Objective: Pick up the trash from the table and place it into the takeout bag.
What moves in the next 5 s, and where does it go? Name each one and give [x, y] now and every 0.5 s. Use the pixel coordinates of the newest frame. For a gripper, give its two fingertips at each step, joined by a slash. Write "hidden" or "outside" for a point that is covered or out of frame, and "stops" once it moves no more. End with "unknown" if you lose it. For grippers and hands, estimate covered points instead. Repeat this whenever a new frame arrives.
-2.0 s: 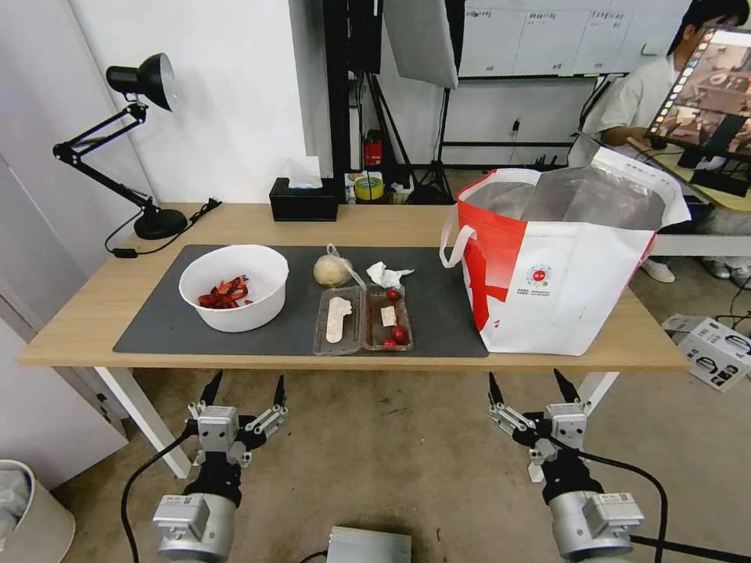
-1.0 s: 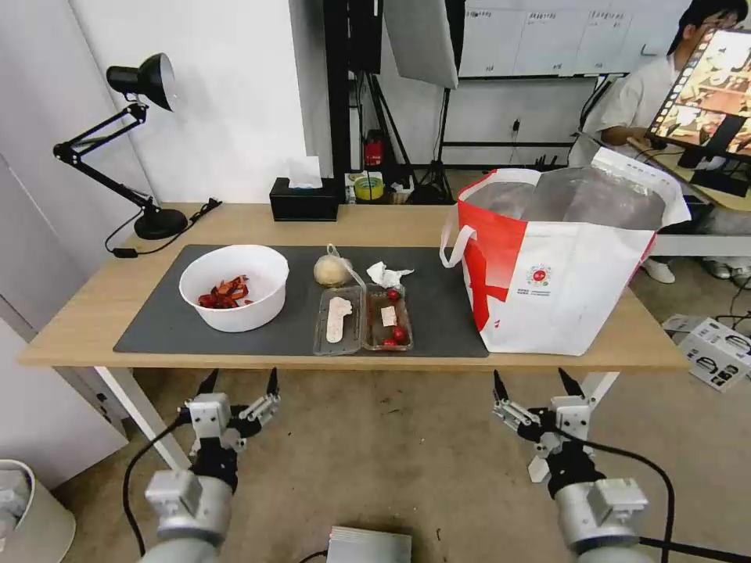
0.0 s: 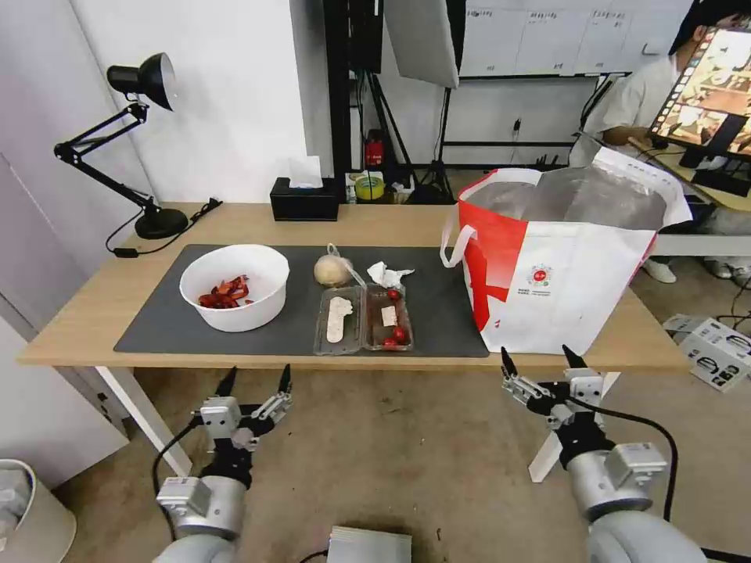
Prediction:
clear plastic clamshell box: [364, 319] [364, 319] [364, 319] [364, 319] [364, 319] [367, 317] [375, 313] [384, 308] [386, 312] stops
robot's left gripper: [230, 371]/[286, 367] [316, 373]/[353, 356] [339, 375]/[363, 347] [352, 364]/[374, 335] [356, 358]/[378, 329] [348, 349]/[369, 321] [344, 333]/[367, 305] [360, 319]/[384, 290] [393, 334]/[417, 311] [392, 326]/[401, 318] [391, 330]/[391, 330]
robot's right gripper: [566, 350]/[504, 351] [564, 350]/[503, 353] [554, 343]/[495, 349] [557, 343]/[497, 349] [563, 342]/[502, 347] [563, 343]/[502, 347] [563, 342]/[502, 347] [566, 339]/[505, 344] [569, 335]/[508, 339] [550, 321]/[493, 325] [503, 322]/[458, 321]

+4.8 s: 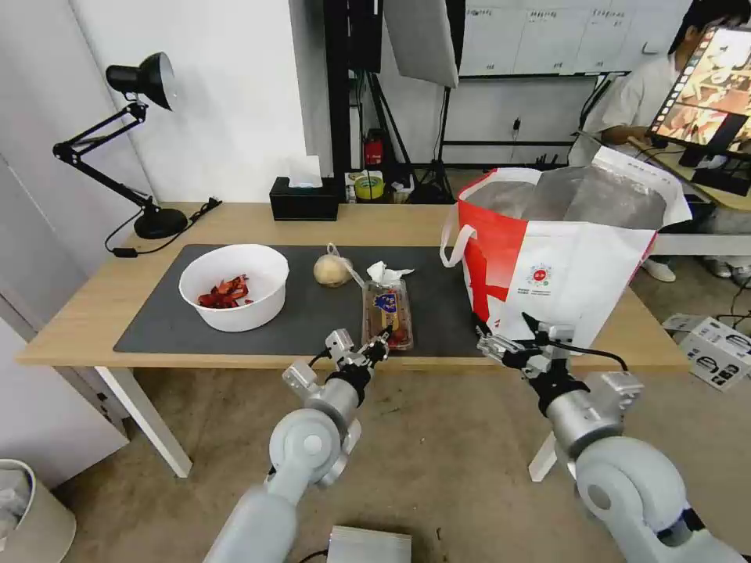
clear plastic clamshell box: [387, 314] [387, 314] [387, 314] [385, 315] [383, 315] [381, 316] [381, 316] [380, 316] [381, 313] [385, 304] [387, 263]
robot's left gripper: [391, 327]/[392, 327] [390, 330]/[390, 330] [389, 331]/[389, 331] [386, 329]/[386, 329] [385, 329]/[385, 329] [385, 329]/[385, 329] [382, 329]/[382, 329] [341, 324]/[341, 324] [273, 331]/[292, 333] [236, 351]/[284, 359] [223, 361]/[276, 370]
robot's right gripper: [526, 316]/[476, 316] [479, 323]/[438, 319] [453, 305]/[416, 297] [424, 316]/[389, 304] [407, 314]/[379, 304] [394, 312]/[385, 308] [389, 314]/[389, 314] [390, 316]/[390, 316] [394, 311]/[394, 311] [400, 303]/[400, 303] [396, 268]/[396, 268]

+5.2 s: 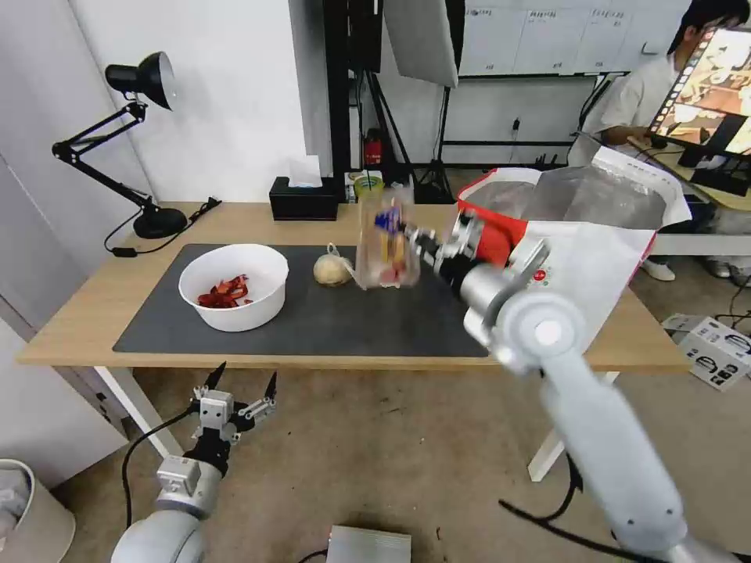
clear plastic clamshell box: [387, 238] [485, 129] [574, 137] [570, 175] [567, 188] hidden hidden hidden hidden hidden hidden
robot's left gripper: [223, 365]/[276, 375] [228, 366]/[281, 375] [241, 363]/[294, 373] [243, 361]/[296, 372] [245, 361]/[297, 372] [244, 360]/[297, 371] [234, 361]/[288, 369] [233, 368]/[287, 375] [225, 371]/[279, 376] stops
robot's right gripper: [400, 227]/[400, 227] [505, 116]/[505, 116] [594, 121]/[593, 121] [588, 166]/[588, 166] [598, 186]/[582, 182] [589, 134]/[544, 129] [582, 237]/[511, 259] [588, 353]/[523, 358] [557, 390]/[500, 393] [552, 390]/[496, 393] [526, 377]/[472, 380]

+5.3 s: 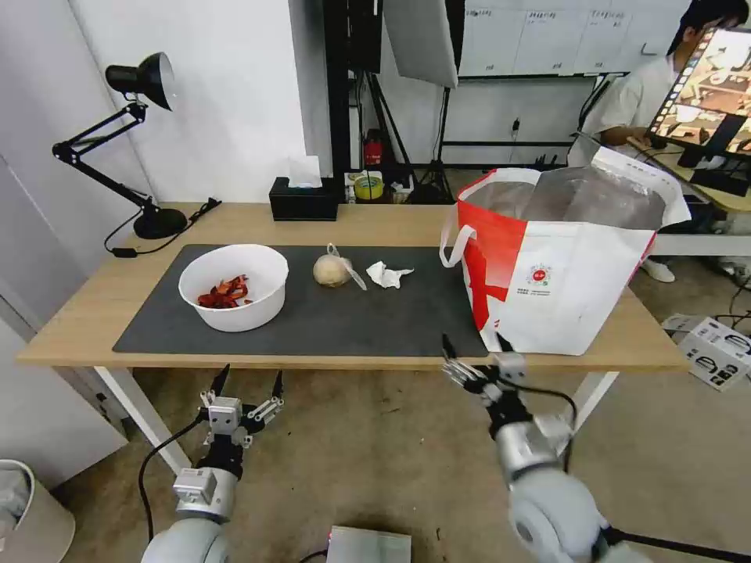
crumpled white tissue: [387, 276] [387, 276] [387, 276] [387, 276] [387, 276] [387, 275] [388, 273] [389, 270] [394, 256] [395, 230] [439, 147]
robot's left gripper: [227, 368]/[281, 373] [222, 370]/[276, 374] [219, 370]/[274, 373] [214, 369]/[270, 372] [213, 370]/[269, 373] [213, 371]/[268, 373] [215, 371]/[269, 374] [212, 374]/[266, 378] [214, 377]/[268, 382] [208, 377]/[262, 381] [204, 377]/[259, 381]
robot's right gripper: [496, 335]/[445, 338] [441, 296]/[396, 295] [422, 271]/[381, 268] [404, 280]/[368, 276] [401, 279]/[370, 274] [393, 276]/[375, 273] [384, 277]/[384, 277] [387, 276]/[387, 276] [389, 262]/[389, 262] [390, 239]/[390, 239] [416, 142]/[416, 142]

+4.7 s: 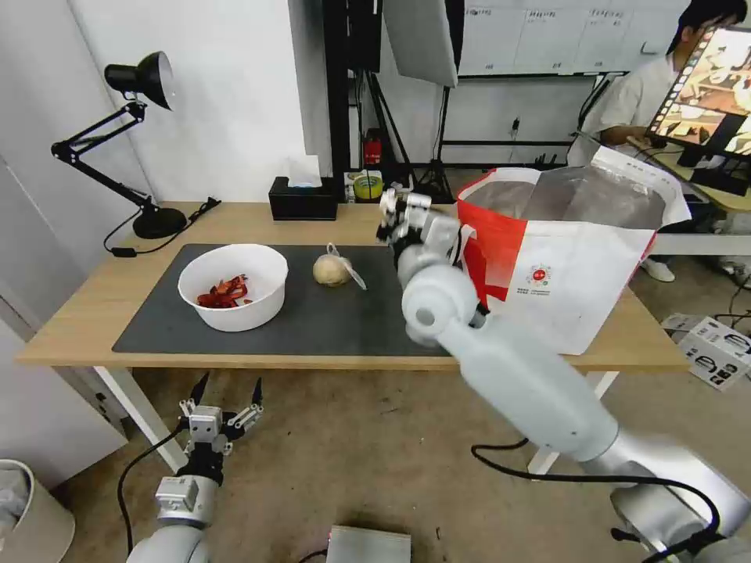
crumpled white tissue: [394, 205] [468, 108] [578, 159] hidden hidden hidden hidden hidden hidden hidden hidden
robot's right gripper: [389, 212]/[389, 212] [466, 115]/[465, 115] [572, 166]/[572, 166] [582, 211]/[563, 206] [602, 211]/[553, 196] [598, 130]/[537, 116] [571, 142]/[500, 160] [603, 203]/[527, 222] [601, 303]/[528, 312] [579, 343]/[512, 347] [547, 381]/[488, 385]

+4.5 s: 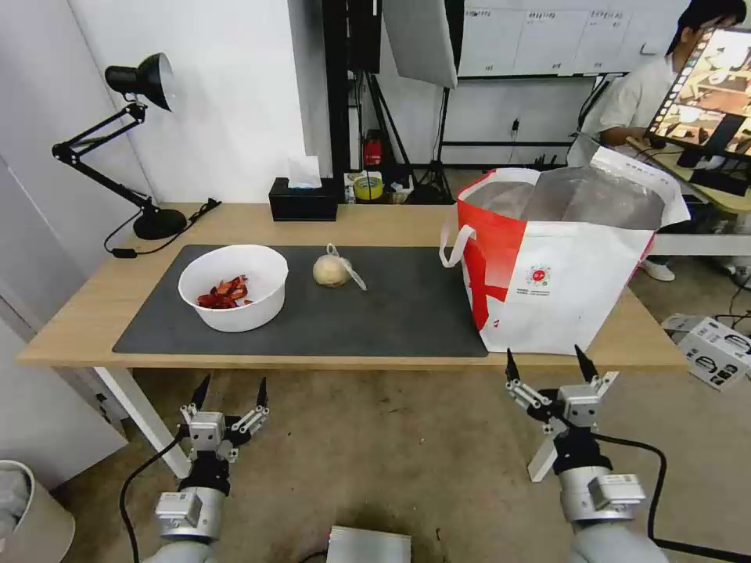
robot's right gripper: [577, 346]/[511, 350] [547, 381]/[488, 385] [547, 385]/[488, 388] [548, 384]/[489, 386] [544, 384]/[486, 385] [534, 367]/[476, 369] [515, 335]/[460, 339] [475, 284]/[423, 290] [411, 236]/[365, 240] [370, 235]/[327, 239] [359, 250]/[319, 258]

